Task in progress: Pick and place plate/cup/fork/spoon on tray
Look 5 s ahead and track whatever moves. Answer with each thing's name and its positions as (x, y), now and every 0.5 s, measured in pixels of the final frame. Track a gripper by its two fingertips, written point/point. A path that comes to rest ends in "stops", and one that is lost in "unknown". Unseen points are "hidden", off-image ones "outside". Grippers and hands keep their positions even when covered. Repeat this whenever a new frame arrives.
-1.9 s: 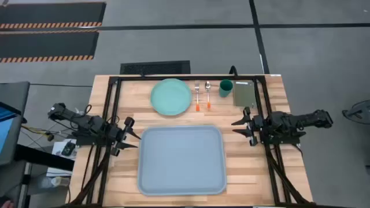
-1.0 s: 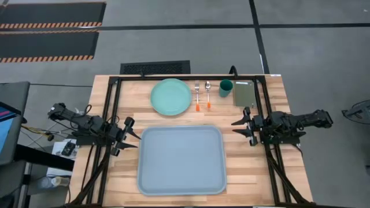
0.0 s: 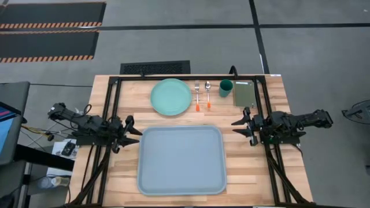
robot's left gripper: (142, 136)/(139, 142) (144, 125)/(142, 130) (139, 109)/(139, 111) (131, 90)/(131, 92) (132, 82)/(138, 83) (135, 77)/(142, 78) (142, 83)/(151, 86) (149, 91)/(157, 92) (149, 93)/(156, 94) (151, 95)/(155, 95) (152, 95)/(152, 95)
robot's right gripper: (232, 131)/(231, 125) (238, 125)/(236, 119) (244, 120)/(241, 115) (242, 101)/(242, 98) (242, 94)/(245, 91) (239, 88)/(243, 86) (235, 96)/(241, 94) (235, 97)/(241, 95) stops

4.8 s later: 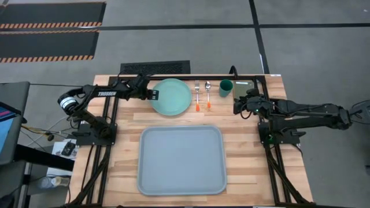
light green plate: (171, 97) (172, 99) (172, 102) (172, 114) (171, 143) (167, 162) (164, 164) stops
robot's left gripper: (152, 95)/(153, 95) (154, 97)/(154, 97) (155, 91)/(155, 91) (153, 104)/(153, 104) (154, 129)/(154, 129) (154, 146)/(154, 146) (148, 146)/(148, 146) (147, 149)/(147, 149) (147, 149)/(148, 150) (148, 149)/(154, 154) (151, 136)/(156, 139)
robot's right gripper: (234, 99)/(239, 97) (234, 99)/(239, 97) (234, 99)/(239, 97) (233, 99)/(239, 97) (233, 99)/(238, 97) (233, 99)/(238, 97) (233, 99)/(238, 97) (233, 99)/(238, 97) (233, 99)/(238, 97) (233, 99)/(239, 97) (230, 91)/(236, 91)

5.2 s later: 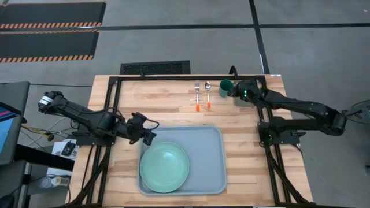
dark green cup: (225, 88) (225, 88) (225, 91) (219, 93) (202, 103) (188, 109) stops
robot's left gripper: (151, 131)/(156, 134) (152, 128)/(157, 132) (152, 127)/(157, 130) (156, 116)/(161, 120) (158, 116)/(163, 120) (155, 118)/(160, 122) (155, 118)/(160, 122) (155, 118)/(160, 122) (155, 118)/(160, 121) (161, 109)/(166, 113) (175, 100)/(181, 104)
robot's right gripper: (232, 88)/(238, 89) (230, 87)/(235, 88) (231, 91)/(232, 91) (226, 93)/(226, 93) (207, 100)/(208, 100) (191, 106)/(191, 106) (189, 109)/(190, 108) (189, 109)/(190, 108) (186, 109)/(191, 105) (200, 106)/(204, 101) (225, 102)/(230, 97)

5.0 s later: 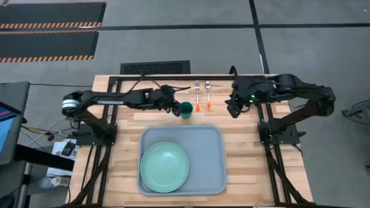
dark green cup: (186, 110) (186, 110) (183, 112) (177, 111) (155, 121) (150, 127) (148, 131) stops
robot's left gripper: (175, 100)/(181, 104) (176, 105)/(181, 109) (179, 105)/(179, 106) (176, 106)/(176, 106) (149, 114)/(149, 114) (144, 125)/(144, 125) stops
robot's right gripper: (225, 102)/(230, 97) (225, 109)/(230, 102) (225, 109)/(229, 103) (225, 109)/(229, 103) (226, 114)/(229, 107) stops

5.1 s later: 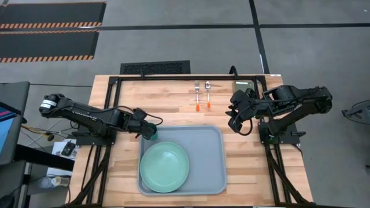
robot's left gripper: (146, 126)/(146, 126) (145, 126)/(146, 126) (144, 124)/(149, 127) (145, 118)/(151, 121) (165, 102)/(170, 106) (191, 96)/(196, 98) (201, 95)/(206, 97) (195, 98)/(203, 100) (192, 99)/(201, 100) (194, 99)/(197, 100) (196, 101)/(196, 101)
robot's right gripper: (226, 113)/(229, 108) (226, 113)/(229, 108) (226, 113)/(229, 108) (225, 108)/(230, 104) (224, 105)/(229, 101) (231, 107)/(235, 103) (232, 108)/(236, 105) (232, 112)/(236, 108) stops

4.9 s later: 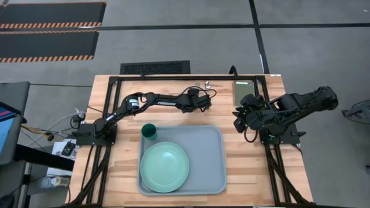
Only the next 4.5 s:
fork with orange handle: (197, 96) (199, 103) (201, 110) (205, 129) (206, 144) (204, 153) (213, 160) (189, 141) (161, 131) (172, 140)
robot's left gripper: (195, 102)/(196, 102) (197, 101)/(197, 101) (198, 107)/(198, 107) (203, 128)/(203, 128) (207, 155)/(207, 155) (202, 157)/(202, 157) (213, 162)/(213, 162) (189, 141)/(189, 141) (148, 130)/(148, 130) (169, 143)/(169, 143)
robot's right gripper: (232, 113)/(236, 109) (232, 113)/(236, 109) (232, 113)/(236, 109) (234, 115)/(237, 111) (235, 119)/(238, 115) (235, 120)/(238, 116) (235, 119)/(238, 115) stops

